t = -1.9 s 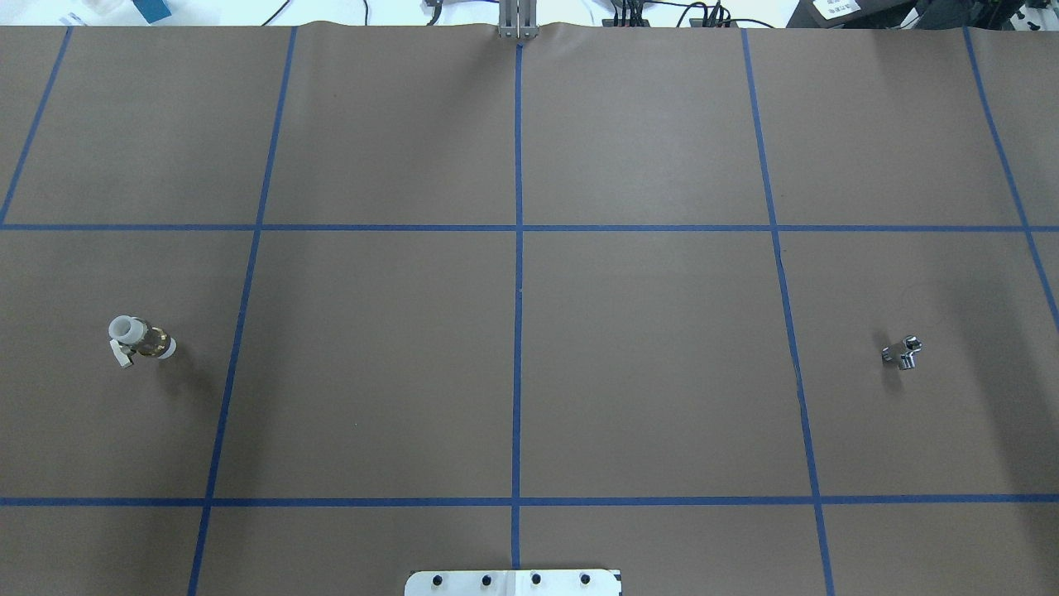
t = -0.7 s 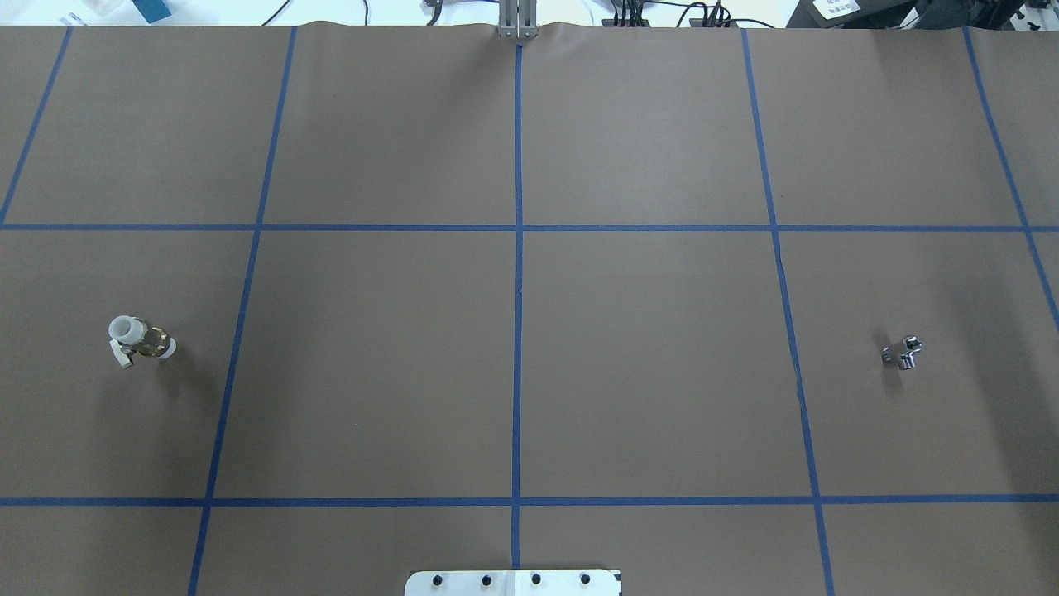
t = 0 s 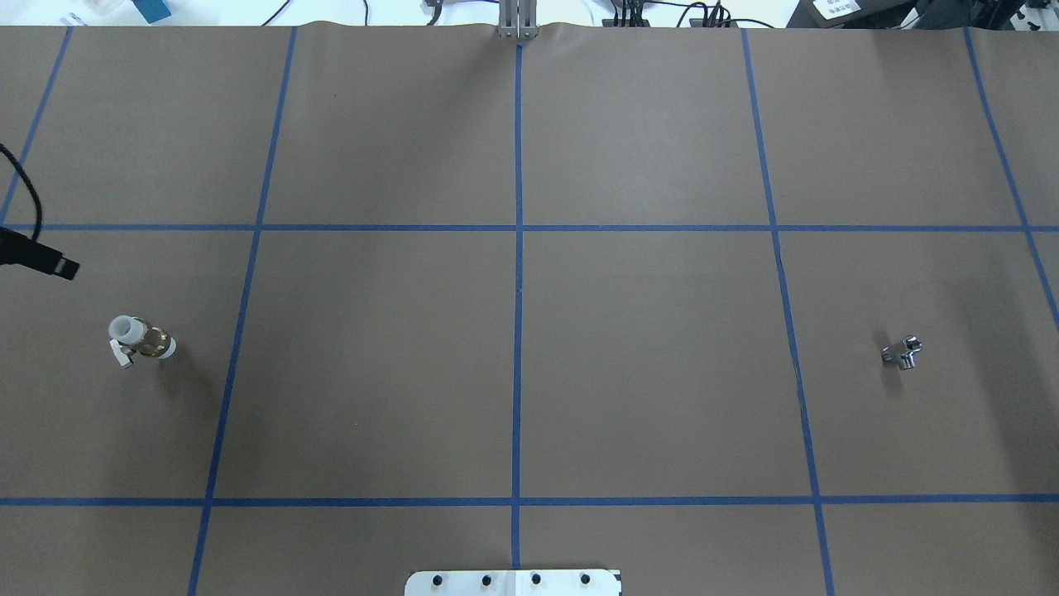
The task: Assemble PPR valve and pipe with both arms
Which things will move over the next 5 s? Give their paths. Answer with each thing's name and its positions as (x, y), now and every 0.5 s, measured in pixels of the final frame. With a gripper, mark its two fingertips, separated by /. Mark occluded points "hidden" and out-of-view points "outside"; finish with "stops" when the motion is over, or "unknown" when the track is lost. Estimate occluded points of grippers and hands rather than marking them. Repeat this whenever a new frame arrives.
white PPR valve with brass body: (142, 339) (142, 339) (142, 339) (160, 334) (183, 327) (248, 328) (410, 345) (527, 307) (551, 295) (526, 286) (522, 285)
robot's left gripper: (15, 251)/(69, 271) (104, 297)/(160, 318) (116, 318)/(171, 340) (116, 330)/(162, 348) (133, 329)/(160, 340) (226, 317)/(258, 324) (394, 338)/(428, 339) (525, 301)/(556, 297) (536, 294)/(565, 289) (513, 283)/(543, 280) (503, 282)/(532, 279)

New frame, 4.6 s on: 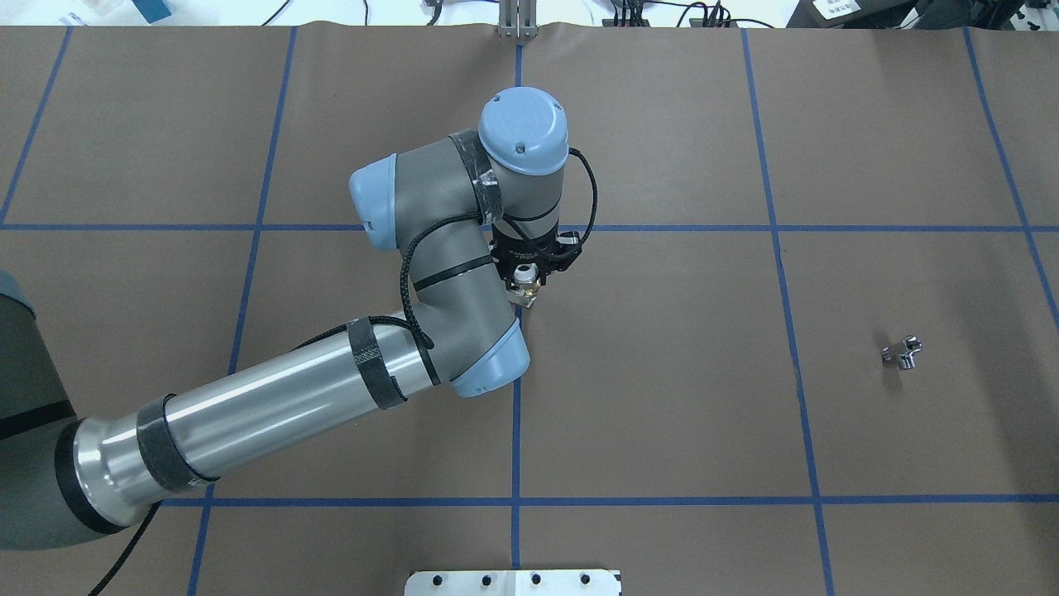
small chrome pipe fitting: (902, 353) (902, 353) (902, 353) (902, 353) (902, 353) (902, 353) (902, 353) (902, 353) (902, 353) (893, 341) (875, 322)
robot's left gripper: (511, 283)/(541, 279) (502, 282)/(532, 279) (502, 282)/(535, 279) (490, 275)/(554, 269) (413, 270)/(482, 273) (255, 251)/(325, 276) (162, 235)/(226, 271) (147, 240)/(211, 275) (146, 240)/(210, 275) stops
robot's right gripper: outside outside outside outside outside (1011, 290)/outside (916, 315)/(978, 319) (890, 333)/(951, 334) (878, 349)/(934, 347) (890, 350)/(908, 349) (867, 318)/(884, 318)

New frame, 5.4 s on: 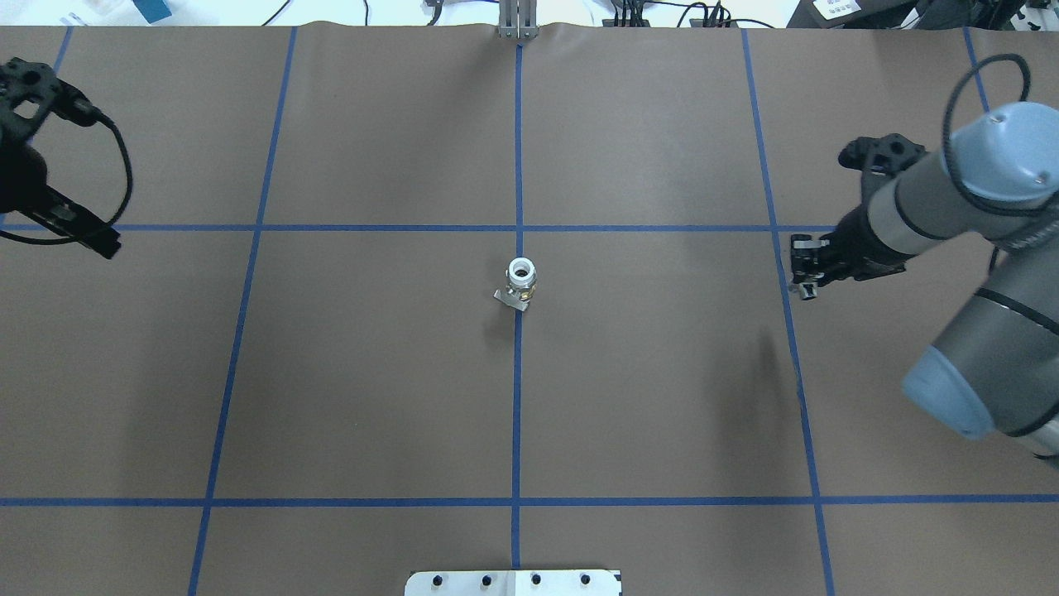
small chrome pipe fitting: (806, 283) (647, 274) (563, 264) (525, 258) stops
robot's left gripper: (52, 217)/(116, 251) outside/(10, 232) outside stops
robot's right gripper: (794, 281)/(812, 283) (638, 269)/(657, 275) (534, 257)/(552, 266) (520, 257)/(538, 266) (515, 252)/(532, 261) (515, 255)/(533, 264) (516, 257)/(533, 265) (512, 256)/(530, 264) (512, 258)/(530, 266) (512, 259)/(530, 268) (501, 257)/(536, 273)

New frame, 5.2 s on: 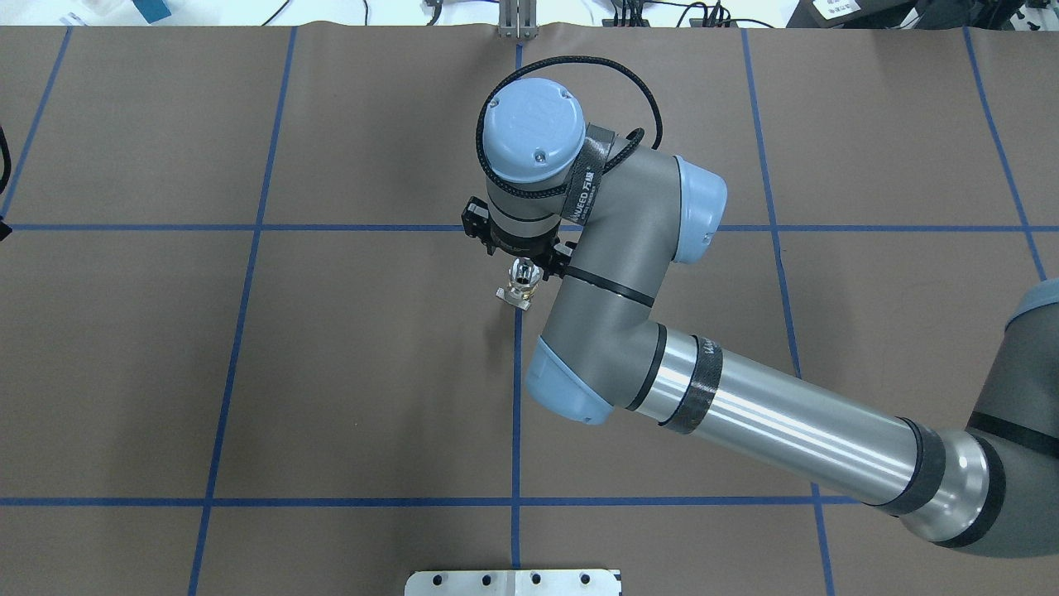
robot's left gripper: outside/(1, 236) outside/(1, 236) outside outside outside outside outside outside outside outside outside
robot's right gripper: (495, 253)/(543, 275) (495, 253)/(549, 277) (493, 225)/(556, 252) (589, 189)/(655, 210) (768, 201)/(837, 204) (970, 218)/(1038, 200) outside outside outside outside outside

